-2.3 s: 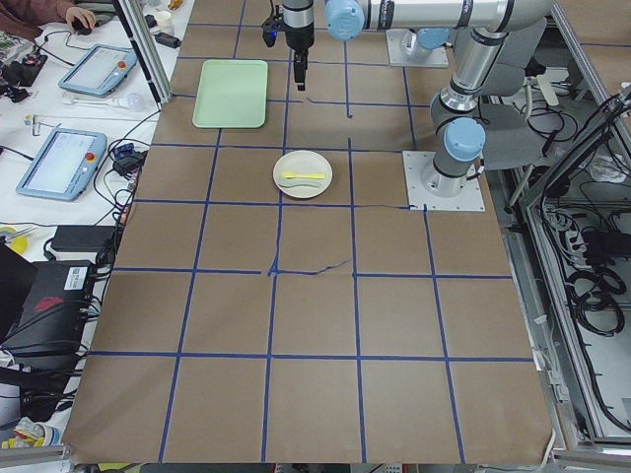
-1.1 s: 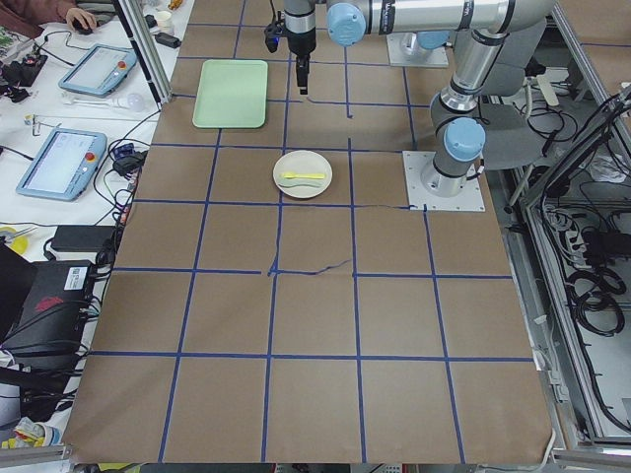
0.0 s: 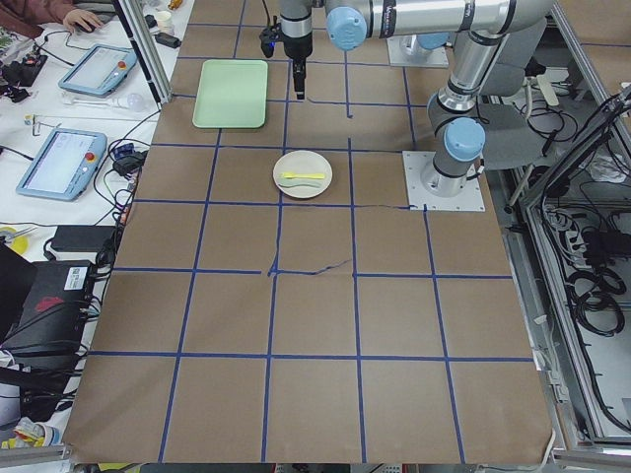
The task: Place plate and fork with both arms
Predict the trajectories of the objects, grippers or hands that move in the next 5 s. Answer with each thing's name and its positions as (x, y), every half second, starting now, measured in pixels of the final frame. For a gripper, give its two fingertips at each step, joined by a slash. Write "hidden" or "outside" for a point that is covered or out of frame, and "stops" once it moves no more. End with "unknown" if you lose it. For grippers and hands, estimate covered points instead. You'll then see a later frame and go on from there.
white round plate: (303, 174) (303, 174) (303, 174) (303, 174) (303, 174) (303, 174) (303, 174) (303, 174) (297, 171) (291, 167) (268, 148)
yellow plastic fork: (303, 175) (303, 175) (303, 175) (303, 175) (303, 175) (303, 175) (303, 175) (303, 175) (298, 172) (292, 167) hidden
robot's left gripper: (301, 100)/(301, 80) (301, 101)/(301, 81) (303, 116)/(300, 96) (310, 156)/(304, 134) (308, 188)/(301, 167) (310, 205)/(305, 186) (311, 203)/(306, 187) (310, 204)/(305, 190) (306, 196)/(305, 193) (296, 188)/(295, 187) (284, 181)/(284, 180)

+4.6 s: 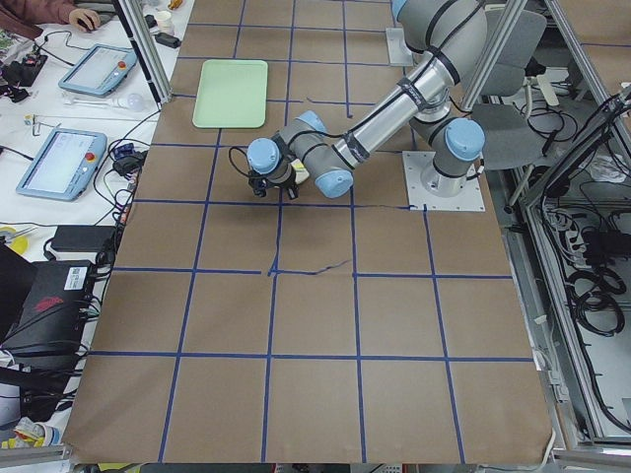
white round plate: (290, 167) (264, 145) (239, 123) (228, 100) hidden hidden hidden (231, 85) stops
yellow plastic fork: (291, 167) hidden hidden hidden hidden hidden hidden hidden hidden (233, 86) (233, 86)
robot's left gripper: (295, 187)/(294, 185) (281, 180)/(281, 179) (247, 152)/(247, 151) (227, 120)/(227, 118) (229, 108)/(229, 107) (232, 104)/(232, 102) (234, 107)/(233, 96) (235, 113)/(235, 91) (242, 112)/(241, 92) (266, 95)/(265, 76) (298, 91)/(296, 72)
robot's right gripper: outside outside outside outside outside outside outside outside (248, 22)/(251, 9) (229, 57)/(231, 44) (230, 78)/(231, 68)

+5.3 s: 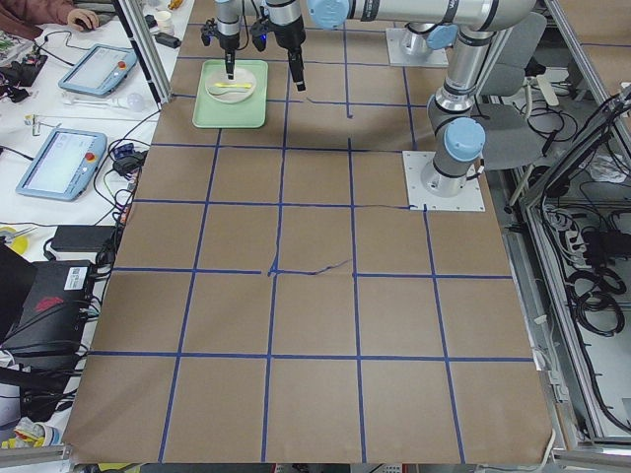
yellow plastic fork: (233, 86) (233, 86) (233, 86) (233, 86) (233, 86) (231, 80) (230, 75) (232, 70) stops
pale green spoon: (229, 91) (229, 91) (229, 91) (229, 91) (229, 91) (229, 91) (230, 89) (229, 83) stops
robot's left gripper: (309, 93)/(306, 74) (315, 98)/(314, 79) (313, 104)/(312, 85) (310, 107)/(310, 88) stops
robot's right gripper: (232, 84)/(233, 75) (236, 86)/(236, 78) (238, 88)/(238, 81) (238, 89)/(239, 83) (239, 90)/(239, 85) (240, 89)/(241, 86) (238, 78)/(238, 75) (238, 68)/(239, 65) (241, 70)/(242, 66) (241, 69)/(242, 66) (240, 65)/(242, 54)

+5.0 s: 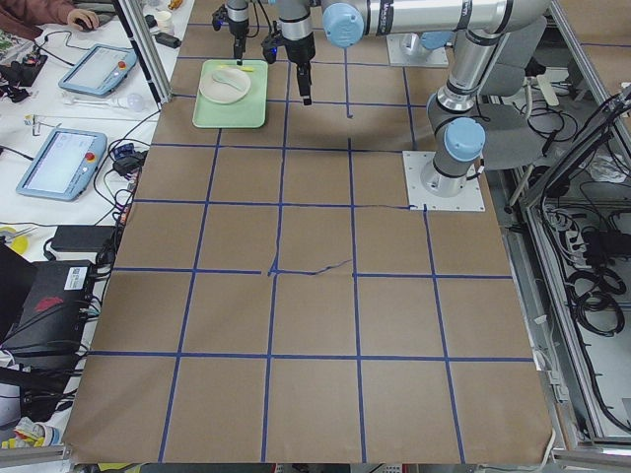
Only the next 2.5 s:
robot's right gripper: (240, 65)/(242, 54) (255, 36)/(258, 22) (286, 5)/outside outside stops

